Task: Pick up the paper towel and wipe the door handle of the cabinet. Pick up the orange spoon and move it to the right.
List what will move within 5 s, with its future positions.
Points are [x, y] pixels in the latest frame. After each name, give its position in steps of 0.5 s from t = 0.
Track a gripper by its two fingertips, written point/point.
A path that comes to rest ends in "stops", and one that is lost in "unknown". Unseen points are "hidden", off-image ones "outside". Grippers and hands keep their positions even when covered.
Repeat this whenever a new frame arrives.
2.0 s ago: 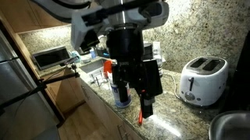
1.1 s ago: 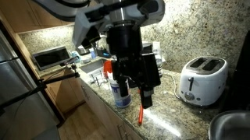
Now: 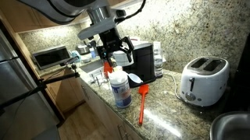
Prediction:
white paper towel: [118, 74] [118, 74] [118, 74] [118, 74] [118, 74] [119, 74] [118, 72] [117, 61] [110, 38] [112, 25] [113, 12]
gripper: [130, 62]/[113, 66] [133, 66]/[117, 70] [127, 68]/[112, 70] [125, 65]/[110, 67] [128, 74]/[114, 76] [128, 76]/[118, 78] [124, 74]/[122, 75] [121, 61]/[121, 61] [111, 35]/[111, 35] [107, 21]/[107, 21] [113, 4]/[113, 5]

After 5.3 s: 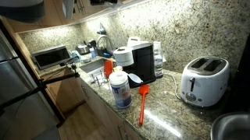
gripper: [116, 1]/[116, 1] [116, 1]/[116, 2] [110, 1]/[109, 1] outside outside outside outside outside outside outside outside

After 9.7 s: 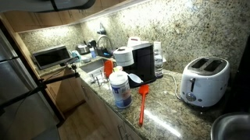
white paper towel: hidden hidden hidden hidden hidden hidden [127, 45] [125, 47] [118, 59] [110, 71] [112, 72]
gripper: outside outside outside outside outside [135, 35]/[135, 35] [131, 42]/[131, 42] [131, 43]/[131, 43] [122, 57]/[121, 57] [113, 72]/[112, 72] [117, 73]/[117, 73]

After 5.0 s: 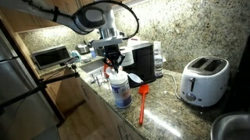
white paper towel: [112, 72] [116, 70] [117, 70] [116, 72] [114, 73] [114, 72] stops
gripper: [117, 73]/[117, 73] [121, 70]/[121, 70] [122, 70]/[122, 70] [119, 73]/[118, 73] [120, 76]/[116, 76] [123, 73]/[112, 75] [126, 68]/[111, 71] [127, 64]/[113, 67] [130, 58]/[117, 63] [127, 62]/[114, 66] [133, 66]/[118, 70]

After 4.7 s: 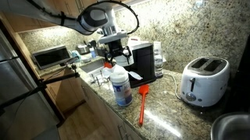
gripper: [129, 64]/[115, 68] [135, 68]/[120, 73] [133, 65]/[119, 69] [133, 50]/[119, 56] [141, 58]/[126, 63] [148, 83]/[131, 84] [142, 92]/[126, 93] [140, 86]/[124, 87] [139, 84]/[124, 85] [139, 86]/[123, 87] [136, 92]/[121, 91]

